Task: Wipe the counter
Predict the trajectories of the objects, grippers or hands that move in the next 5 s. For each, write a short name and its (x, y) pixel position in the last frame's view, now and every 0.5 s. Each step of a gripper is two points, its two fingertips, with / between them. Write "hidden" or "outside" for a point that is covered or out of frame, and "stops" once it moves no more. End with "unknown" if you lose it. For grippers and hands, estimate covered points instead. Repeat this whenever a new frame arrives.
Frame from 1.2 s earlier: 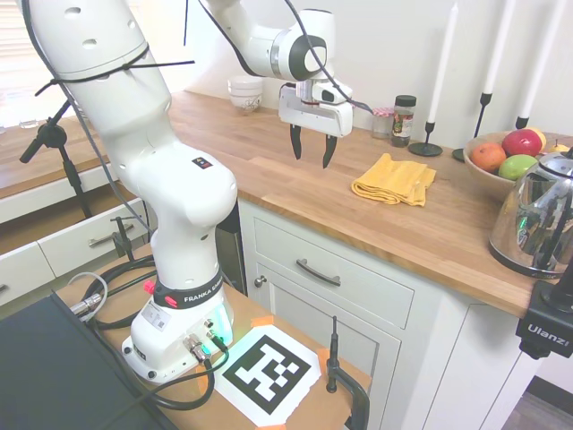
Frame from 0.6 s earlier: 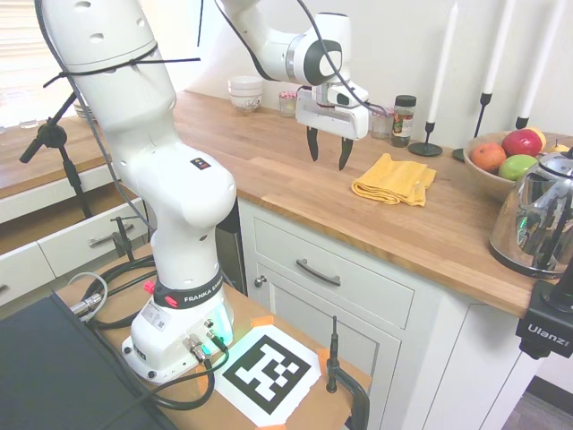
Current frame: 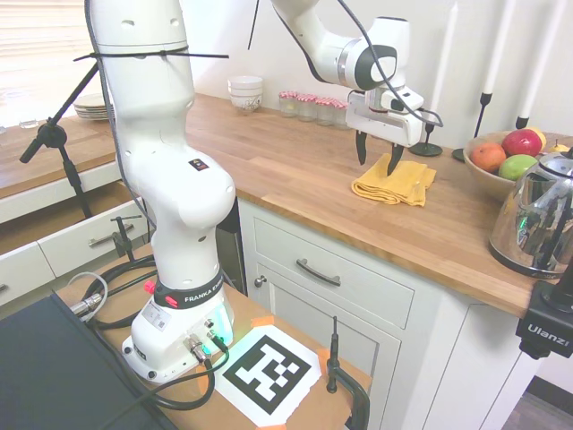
yellow cloth: (394, 180) (394, 180) (394, 180) (392, 179) (391, 178) (389, 178) (366, 171) (328, 161) (297, 155) (284, 153) (325, 160)
gripper: (388, 171)/(364, 161) (405, 180)/(380, 169) (402, 187)/(378, 175) (397, 186)/(378, 175) (389, 182)/(379, 177) (384, 179)/(383, 178) (370, 173)/(369, 172) (330, 160)/(329, 159) (289, 151)/(288, 150) (279, 150)/(278, 150) (319, 157)/(318, 157)

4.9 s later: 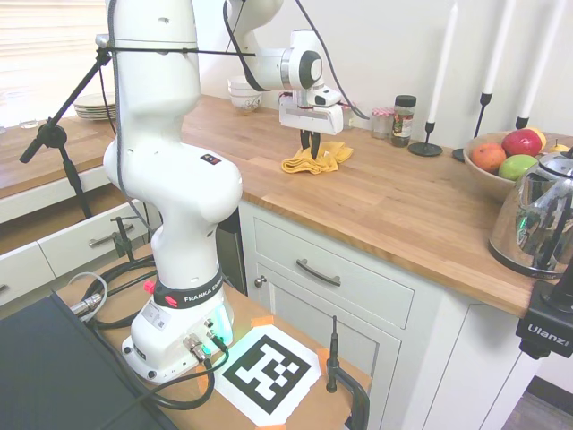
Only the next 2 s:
yellow cloth: (317, 158) (356, 168) (382, 176) (391, 180) (400, 184)
gripper: (312, 155)/(311, 155) (349, 166)/(348, 165) (380, 178)/(379, 178) (400, 186)/(398, 185) (400, 187)/(398, 185)

